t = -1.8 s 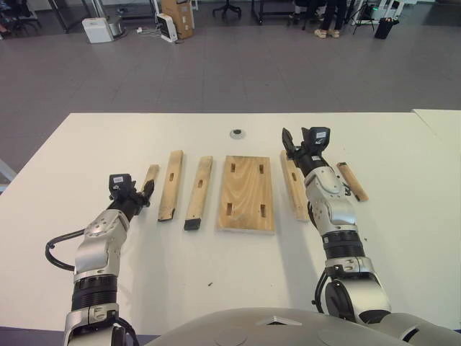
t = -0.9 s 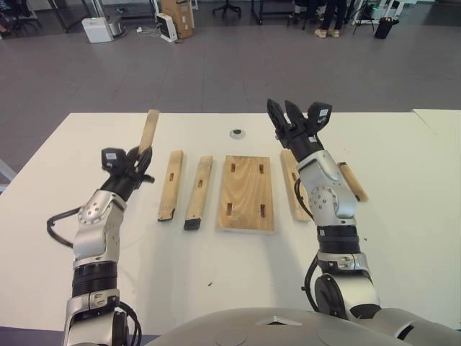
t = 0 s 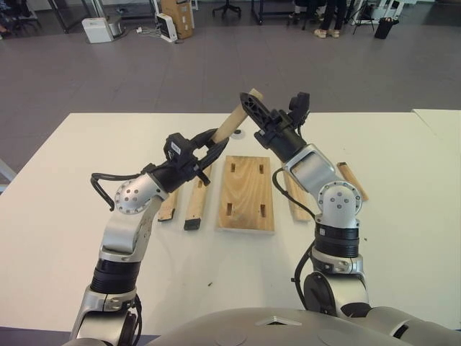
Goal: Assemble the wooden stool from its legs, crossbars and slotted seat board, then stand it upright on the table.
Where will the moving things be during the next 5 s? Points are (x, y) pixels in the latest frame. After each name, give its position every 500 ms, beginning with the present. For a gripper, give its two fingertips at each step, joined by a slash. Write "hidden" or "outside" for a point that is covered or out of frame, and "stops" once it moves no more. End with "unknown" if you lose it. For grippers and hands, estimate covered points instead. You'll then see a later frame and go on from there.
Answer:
short pale wooden crossbar: (236, 118) (264, 120) (307, 149) (305, 154) (303, 159) (300, 160) (298, 160) (296, 161) (296, 161) (293, 145) (282, 63)
slotted wooden leg: (295, 185) (295, 185) (295, 185) (294, 185) (294, 185) (294, 185) (293, 185) (293, 185) (291, 185) (283, 170) (249, 96)
left gripper: (218, 128)/(229, 137) (197, 128)/(212, 136) (181, 146)/(197, 149) (182, 148)/(198, 151) (183, 151)/(199, 154) (185, 154)/(201, 157) (187, 156)/(203, 160) (189, 159)/(205, 162) (188, 162)/(205, 165) (190, 156)/(206, 158) (197, 116)/(210, 113)
right gripper: (240, 93)/(249, 94) (269, 98)/(276, 100) (308, 130)/(316, 133) (306, 136)/(315, 138) (303, 141)/(313, 143) (300, 143)/(310, 146) (296, 146)/(307, 148) (293, 157)/(305, 157) (292, 181)/(307, 178) (288, 188)/(304, 183) (270, 129)/(285, 128)

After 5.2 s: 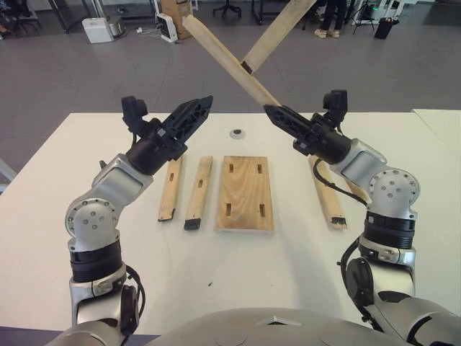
short pale wooden crossbar: (277, 31) (249, 48) (247, 55) (234, 65) (225, 109) (240, 175) (246, 183) (252, 189) (256, 189) stops
slotted wooden leg: (235, 67) (196, 88) (196, 96) (204, 112) (191, 133) (200, 180) (206, 183) (212, 186) (217, 188) stops
left gripper: (200, 99)/(212, 95) (197, 68)/(189, 48) (190, 74)/(187, 65) (189, 99)/(194, 94) (180, 114)/(187, 117) (201, 158)/(206, 175) (209, 163)/(214, 182) (215, 170)/(221, 190) (209, 180)/(220, 202) (198, 197)/(214, 207) (188, 207)/(208, 207)
right gripper: (264, 105)/(277, 106) (246, 133)/(261, 128) (246, 138)/(259, 134) (253, 117)/(264, 118) (290, 116)/(297, 118) (296, 116)/(302, 117) (293, 117)/(299, 118) (291, 118)/(297, 119) (290, 119)/(296, 120) (288, 123)/(295, 124) (287, 120)/(292, 123)

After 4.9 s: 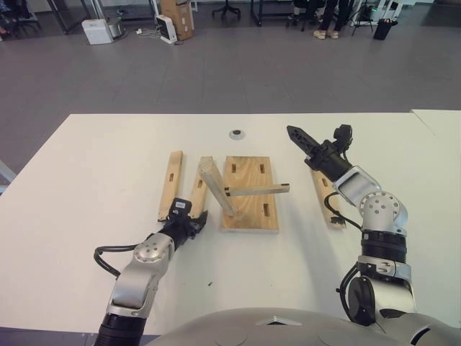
slotted wooden leg with black tip: (199, 192) (217, 161) (236, 129) (254, 97) (272, 85) (327, 74) (312, 167) (305, 177) (301, 172) (297, 166) (299, 172)
left gripper: (187, 212)/(207, 210) (192, 189)/(211, 191) (197, 166)/(215, 173) (202, 143)/(218, 154) (194, 131)/(210, 141) (163, 97)/(180, 102) (198, 124)/(218, 128) (200, 126)/(220, 131) (204, 130)/(224, 135) (208, 136)/(228, 140) (209, 139)/(229, 142)
right gripper: (287, 126)/(294, 128) (288, 98)/(285, 103) (289, 69)/(277, 79) (290, 40)/(269, 55) (298, 38)/(290, 46) (346, 45)/(348, 46) (321, 153)/(320, 139) (311, 166)/(309, 151) (307, 159)/(305, 145) (302, 154)/(302, 140) (304, 161)/(303, 146)

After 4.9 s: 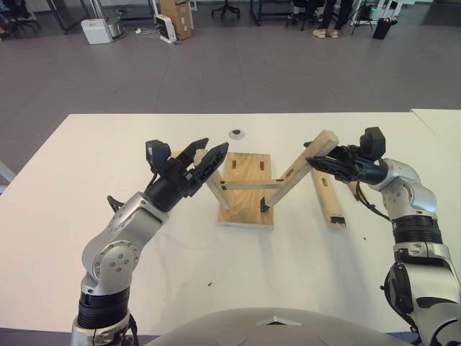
short pale wooden crossbar: (252, 185) (251, 183) (249, 184) (245, 182) (252, 179) (259, 178) (260, 178) (259, 175) (254, 185) (245, 211) (243, 211)
slotted wooden leg: (214, 182) (213, 182) (211, 182) (207, 181) (214, 182) (221, 183) (222, 183) (222, 180) (218, 190) (209, 222) (206, 223)
slotted wooden leg with black tip: (300, 171) (295, 175) (289, 178) (283, 176) (287, 170) (293, 168) (294, 168) (293, 164) (289, 168) (281, 189) (279, 190)
slotted wooden seat board: (246, 190) (246, 189) (243, 189) (239, 188) (242, 186) (246, 186) (247, 186) (246, 184) (240, 192) (232, 214) (230, 213)
left gripper: (209, 138)/(228, 142) (210, 140)/(230, 143) (213, 143)/(233, 147) (210, 144)/(231, 146) (219, 149)/(239, 153) (227, 152)/(247, 157) (227, 149)/(247, 153) (197, 125)/(222, 125) (171, 105)/(201, 104) (197, 136)/(227, 137) (174, 73)/(206, 77)
right gripper: (305, 159)/(304, 144) (299, 169)/(297, 152) (291, 175)/(290, 157) (283, 174)/(282, 156) (298, 164)/(302, 143) (284, 138)/(296, 111) (254, 134)/(267, 108) (283, 103)/(302, 85) (316, 60)/(349, 48) (272, 131)/(297, 116) (298, 57)/(311, 52)

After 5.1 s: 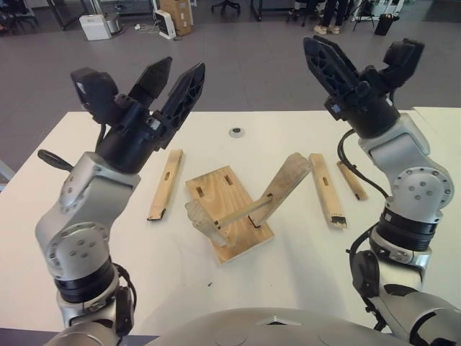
short pale wooden crossbar: (243, 211) (237, 207) (254, 195) (263, 192) (269, 191) (277, 177) (282, 166) (250, 154) (238, 143) (245, 141) (245, 141)
slotted wooden leg: (206, 223) (202, 216) (226, 203) (243, 207) (254, 209) (287, 191) (308, 177) (277, 153) (267, 136) (272, 133) (272, 132)
slotted wooden leg with black tip: (279, 190) (273, 186) (285, 174) (291, 169) (292, 166) (275, 154) (263, 143) (225, 144) (211, 140) (218, 140) (218, 141)
slotted wooden seat board: (230, 213) (224, 209) (233, 200) (235, 201) (237, 203) (242, 210) (245, 213) (243, 209) (245, 201) (254, 199) (256, 199)
left gripper: (171, 57)/(203, 63) (227, 147)/(258, 174) (227, 120)/(237, 115) (181, 152)/(196, 151) (168, 162)/(179, 174) (197, 186)/(198, 212) (194, 186)/(194, 214) (202, 192)/(204, 219) (212, 198)/(218, 224) (198, 183)/(215, 198) (155, 157)/(178, 154)
right gripper: (305, 37)/(315, 35) (259, 130)/(274, 113) (265, 113)/(279, 101) (291, 164)/(303, 149) (291, 214)/(299, 195) (288, 213)/(292, 193) (303, 212)/(305, 192) (285, 214)/(289, 196) (273, 214)/(279, 198) (326, 173)/(342, 164) (345, 178)/(358, 173)

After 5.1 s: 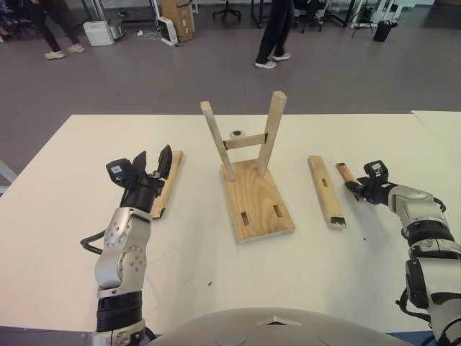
slotted wooden leg with black edge: (166, 185) (166, 185) (166, 185) (166, 185) (166, 185) (166, 186) (167, 190) (169, 195) stops
short brown wooden crossbar: (350, 182) (350, 102) (271, 28) (231, 41) (188, 57) (137, 153) (147, 162) (158, 170) (164, 173) (158, 170) (158, 170)
left gripper: (145, 151)/(169, 145) (144, 89)/(167, 80) (212, 0)/(231, 0) (211, 0)/(223, 0) (169, 26)/(179, 26) (125, 132)/(133, 132) (137, 143)/(145, 142) (150, 153)/(157, 152) (158, 156)/(166, 155) (149, 181)/(170, 180) (154, 204)/(174, 203)
right gripper: (345, 183)/(357, 179) (344, 111)/(358, 105) (264, 40)/(281, 23) (238, 59)/(253, 39) (272, 51)/(294, 33) (382, 34)/(405, 38) (370, 43)/(394, 45) (358, 52)/(382, 53) (348, 61)/(371, 60) (341, 64)/(364, 63) (333, 71)/(355, 70)

